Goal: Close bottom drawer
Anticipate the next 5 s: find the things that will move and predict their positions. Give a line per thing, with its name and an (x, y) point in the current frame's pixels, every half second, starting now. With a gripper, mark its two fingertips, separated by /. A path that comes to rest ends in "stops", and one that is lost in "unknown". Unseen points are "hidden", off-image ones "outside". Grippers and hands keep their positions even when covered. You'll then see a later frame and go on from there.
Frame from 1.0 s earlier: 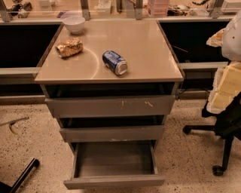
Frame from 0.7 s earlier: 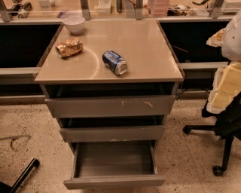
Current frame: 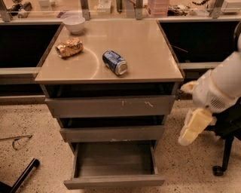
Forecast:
white gripper with yellow fingers: (181, 88)/(182, 142) (167, 116)/(166, 167) (166, 122)/(164, 171) (156, 136)/(154, 181) (150, 146)/(147, 187) (145, 154)/(143, 191) (141, 161)/(141, 191) (138, 168)/(140, 191) (137, 173)/(138, 191) (137, 177)/(137, 191) (134, 180)/(135, 191)

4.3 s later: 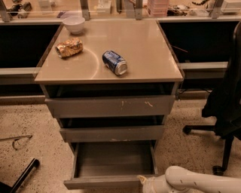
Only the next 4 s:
grey wooden drawer: (114, 166) (114, 166) (114, 166) (114, 166) (114, 165) (114, 159) (114, 157) (114, 156) (114, 155)
white gripper with yellow fingers: (137, 176)/(138, 191) (135, 179)/(136, 191) (133, 182)/(134, 191) (131, 183)/(132, 191) (125, 181)/(127, 191) (120, 172)/(122, 191) (117, 166)/(118, 191) (114, 163)/(115, 189) (111, 160)/(112, 187)

